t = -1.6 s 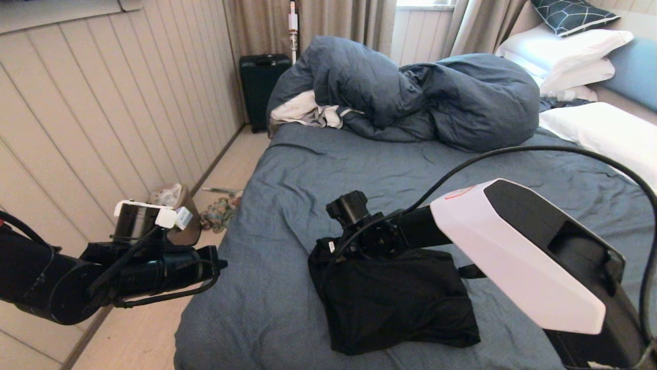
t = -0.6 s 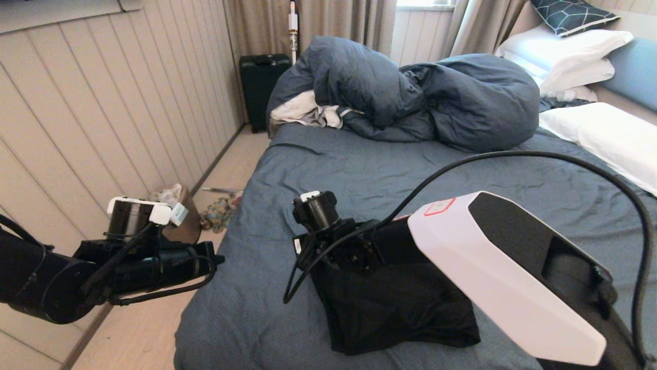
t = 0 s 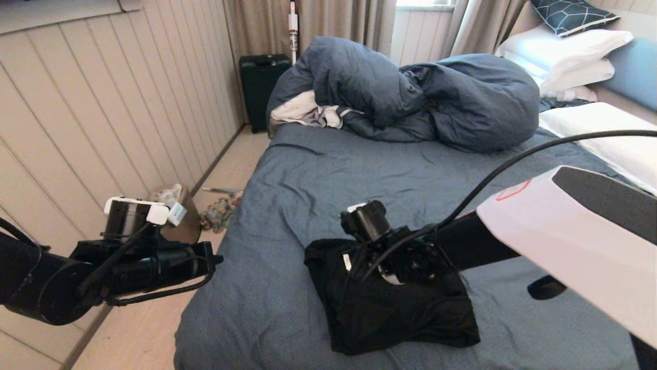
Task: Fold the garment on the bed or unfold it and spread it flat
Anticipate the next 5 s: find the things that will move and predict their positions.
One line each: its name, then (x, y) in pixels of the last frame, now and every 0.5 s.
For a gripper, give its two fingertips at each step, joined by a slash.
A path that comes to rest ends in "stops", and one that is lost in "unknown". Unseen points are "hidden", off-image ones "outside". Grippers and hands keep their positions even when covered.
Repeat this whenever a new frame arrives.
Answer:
robot's left gripper: (225, 259)/(225, 259) (224, 262)/(225, 262) (225, 262)/(226, 262) (226, 264)/(226, 263) (226, 262)/(227, 262) (228, 264)/(229, 264) (229, 266)/(230, 266) (229, 259)/(229, 258) (194, 224)/(195, 224) (92, 323)/(93, 323) outside
robot's right gripper: (365, 253)/(366, 253) (388, 301)/(389, 300) (378, 353)/(380, 352) (357, 285)/(358, 284) (329, 262)/(330, 261) (323, 250)/(324, 249) (304, 263)/(305, 263) (314, 245)/(315, 244) (414, 199)/(416, 199) (632, 273)/(634, 273) outside

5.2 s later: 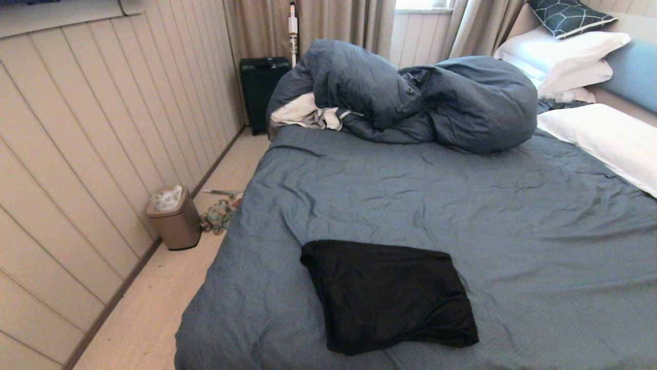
robot's right gripper: outside outside outside outside outside outside outside outside outside outside (620, 185)/(623, 185)

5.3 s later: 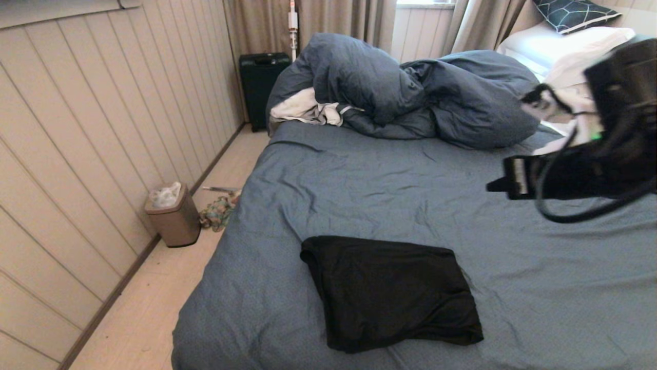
black garment: (390, 291) (390, 291) (390, 291) (391, 291) (392, 292) (398, 285) (420, 279) (450, 281) (464, 287) stops
robot's left gripper: outside outside outside outside outside outside outside outside (31, 300)/(32, 300) (252, 282)/(252, 282) (334, 307)/(358, 316)
robot's right gripper: (489, 187)/(491, 187) (363, 240)/(365, 240) (326, 278)/(352, 263) (316, 294)/(348, 272) (337, 285)/(348, 278) (352, 243)/(356, 242) (444, 214)/(448, 214) (551, 237)/(555, 238) (570, 250)/(574, 251) (566, 262)/(570, 263) (565, 264)/(568, 266)

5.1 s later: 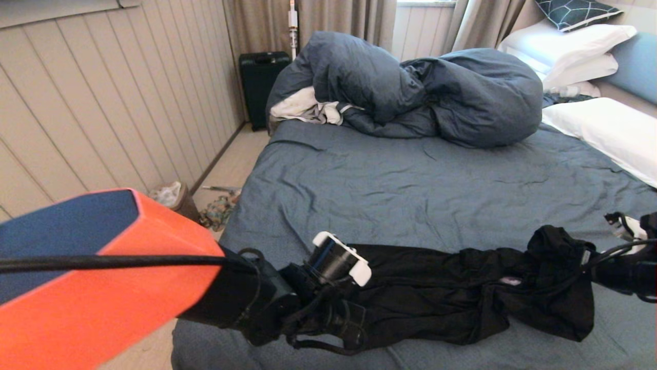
black garment: (465, 291) (465, 291) (465, 291) (464, 291) (463, 291) (458, 289) (439, 280) (417, 273) (395, 273) stops
robot's left gripper: (339, 307)/(366, 317) (354, 294)/(393, 309) (347, 286)/(387, 300) (358, 294)/(381, 304) (370, 297)/(372, 298) (330, 282)/(332, 283) (296, 267)/(298, 267) (275, 252)/(277, 252) (275, 251)/(277, 251) (266, 267)/(267, 267) (255, 273)/(270, 273)
robot's right gripper: (564, 265)/(568, 266) (564, 263)/(567, 265) (564, 263)/(568, 265) (565, 263)/(568, 265) (563, 264)/(567, 265) (561, 265)/(565, 266) (555, 268)/(559, 269) (540, 261)/(544, 262) (487, 249)/(490, 250) (502, 256)/(506, 256) (506, 265)/(525, 267)

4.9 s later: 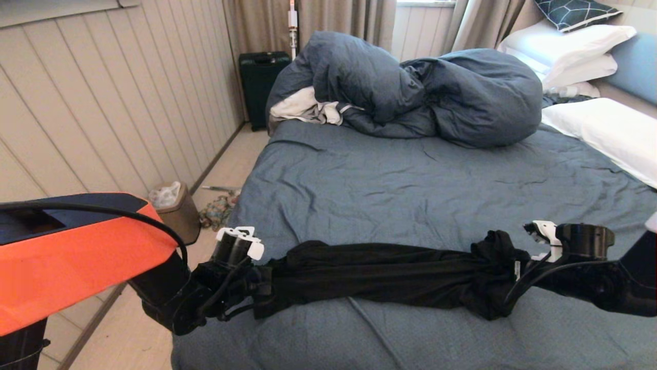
robot's left gripper: (260, 271)/(266, 271) (246, 263)/(276, 263) (232, 253)/(267, 252) (243, 252)/(244, 252) (244, 257)/(245, 257) (247, 263)/(248, 263) (247, 268)/(248, 268) (248, 271)/(249, 271) (247, 269)/(248, 269) (248, 270)/(249, 270) (250, 274)/(251, 274)
robot's right gripper: (509, 265)/(521, 266) (499, 259)/(529, 262) (508, 251)/(541, 257) (513, 261)/(514, 262) (497, 275)/(501, 276) (481, 288)/(507, 288) (488, 292)/(495, 292) (492, 287)/(493, 287) (493, 223)/(494, 223) (498, 258)/(503, 257) (487, 292)/(515, 286)

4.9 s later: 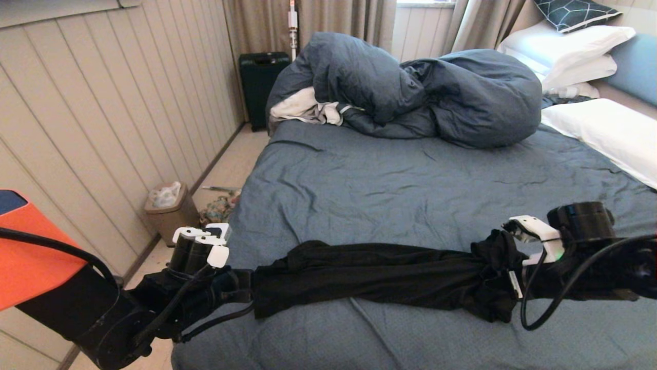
black garment: (392, 275) (391, 275) (390, 275) (390, 275) (391, 271) (399, 261) (406, 258) (421, 271) (443, 285) (438, 290) (437, 290)
robot's left gripper: (249, 273)/(250, 273) (251, 276)/(252, 276) (253, 280)/(254, 280) (256, 280)/(257, 280) (255, 280)/(256, 280) (255, 280)/(256, 280) (255, 280)/(256, 280) (257, 282)/(258, 282) (259, 286)/(260, 286) stops
robot's right gripper: (491, 283)/(515, 278) (474, 292)/(508, 285) (475, 297)/(500, 292) (489, 294)/(491, 293) (493, 236)/(494, 236) (510, 176)/(511, 177) (544, 174)/(546, 174) (593, 268)/(595, 269) (616, 352)/(621, 353) (600, 342)/(640, 351) (553, 259)/(587, 267)

